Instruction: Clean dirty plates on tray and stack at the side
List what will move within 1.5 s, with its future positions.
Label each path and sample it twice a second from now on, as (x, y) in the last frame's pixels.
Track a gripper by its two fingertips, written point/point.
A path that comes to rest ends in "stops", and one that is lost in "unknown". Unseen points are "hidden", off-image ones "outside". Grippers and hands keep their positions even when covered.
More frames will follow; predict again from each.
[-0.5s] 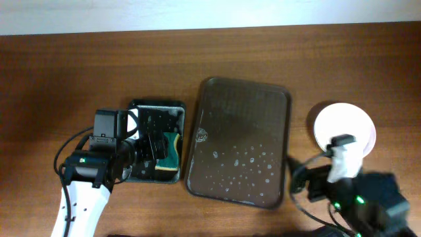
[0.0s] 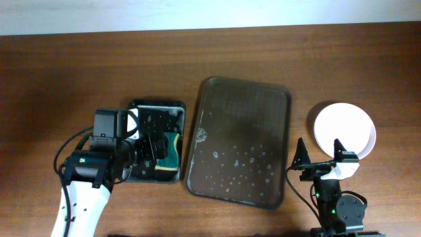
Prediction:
robot's left gripper: (132, 146)/(164, 139) (129, 144)/(162, 138) (108, 144)/(147, 148) (113, 150)/(149, 151)

